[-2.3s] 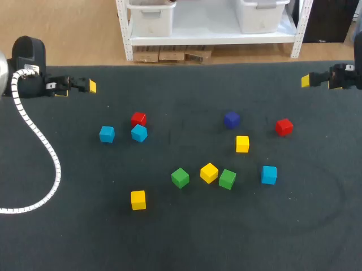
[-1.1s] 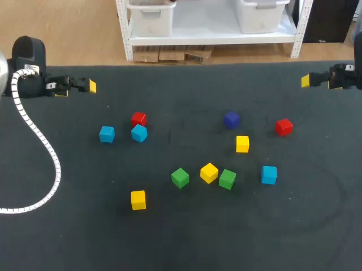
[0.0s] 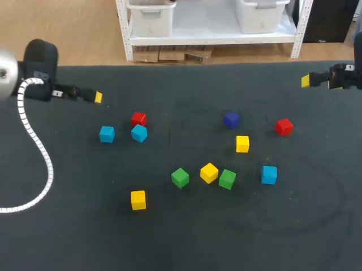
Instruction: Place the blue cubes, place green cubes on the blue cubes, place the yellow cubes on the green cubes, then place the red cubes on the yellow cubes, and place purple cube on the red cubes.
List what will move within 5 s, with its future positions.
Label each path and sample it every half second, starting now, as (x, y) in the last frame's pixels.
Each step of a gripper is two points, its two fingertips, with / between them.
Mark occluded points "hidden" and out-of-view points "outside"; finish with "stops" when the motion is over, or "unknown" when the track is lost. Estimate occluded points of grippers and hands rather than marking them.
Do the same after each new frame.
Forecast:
robot's left gripper: (72, 94)/(98, 99) (99, 95)/(119, 113) (106, 92)/(112, 118) (109, 89)/(113, 114) (123, 93)/(118, 120) (154, 106)/(137, 130) (166, 125)/(139, 140) (156, 124)/(132, 141) (150, 126)/(128, 144) (148, 122)/(129, 142) (142, 127)/(134, 136)

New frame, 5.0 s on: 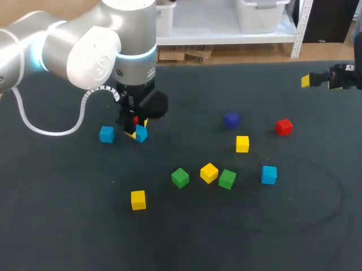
blue cube: (140, 133) (144, 133) (160, 129) (175, 131) (187, 133) (187, 137) stops
robot's left gripper: (142, 127)/(134, 136) (143, 127)/(137, 134) (158, 123)/(155, 131) (178, 124)/(177, 132) (186, 127)/(185, 135) (186, 132)/(185, 139) stops

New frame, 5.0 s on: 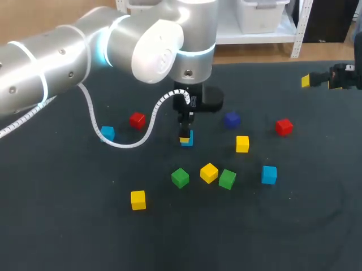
blue cube: (107, 134) (107, 134) (107, 134) (107, 134) (107, 134) (107, 134) (107, 134) (107, 134) (113, 130) (138, 127) (155, 129)
robot's left gripper: (185, 133)/(185, 140) (185, 132)/(184, 142) (181, 121)/(180, 143) (154, 116)/(154, 138) (127, 117)/(122, 142) (110, 120)/(102, 144) (110, 121)/(101, 144) (109, 126)/(104, 139) (112, 125)/(109, 132) (138, 120)/(137, 128) (160, 122)/(159, 130)

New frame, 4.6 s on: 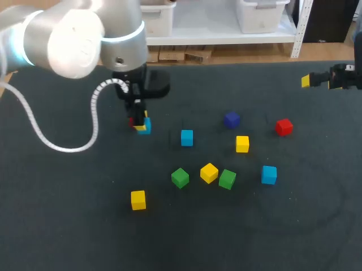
blue cube: (144, 126) (158, 129) (169, 133) (170, 135) stops
robot's left gripper: (144, 120)/(142, 128) (163, 123)/(162, 130) (169, 127)/(168, 135) (170, 130)/(169, 138) (169, 132)/(169, 139) (170, 132)/(169, 139) (170, 132)/(169, 140) (170, 129)/(169, 144) (166, 117)/(164, 140) (146, 112)/(141, 136) (120, 113)/(111, 138)

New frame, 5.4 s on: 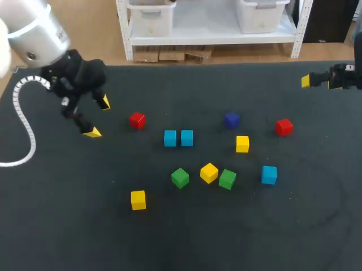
blue cube: (269, 175) (269, 175) (269, 175) (269, 175) (269, 175) (269, 175) (269, 175) (269, 175) (269, 175) (268, 174) (266, 158)
robot's right gripper: (305, 84)/(330, 86) (304, 83)/(329, 82) (302, 107)/(321, 90) (315, 116)/(322, 87) (317, 125)/(312, 94) (298, 149)/(293, 122) (289, 177)/(288, 147) (278, 193)/(279, 162) (274, 190)/(274, 161) (271, 181)/(271, 165) (268, 167)/(267, 157)

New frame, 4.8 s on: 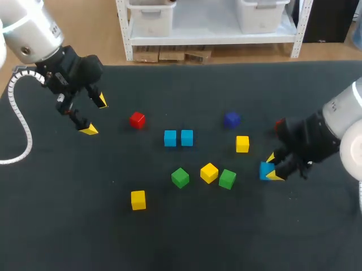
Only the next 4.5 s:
blue cube: (267, 172) (264, 137) (230, 125) (212, 134) (207, 138) (205, 139) stops
robot's right gripper: (270, 176)/(269, 166) (267, 143)/(266, 133) (234, 129)/(232, 120) (215, 139)/(213, 130) (209, 142)/(208, 134) (206, 143)/(205, 134) stops

